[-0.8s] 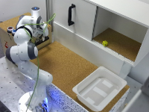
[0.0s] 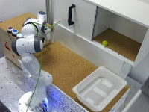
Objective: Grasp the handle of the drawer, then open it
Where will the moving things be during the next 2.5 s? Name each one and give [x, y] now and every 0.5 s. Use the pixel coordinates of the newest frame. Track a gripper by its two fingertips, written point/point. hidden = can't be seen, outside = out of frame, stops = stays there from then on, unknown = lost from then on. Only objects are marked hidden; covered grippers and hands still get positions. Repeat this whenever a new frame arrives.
gripper: [45, 41]/[40, 36] [46, 42]/[41, 37] [47, 44]/[42, 38] [48, 44]/[43, 39] [46, 42]/[43, 40] [46, 42]/[45, 41]

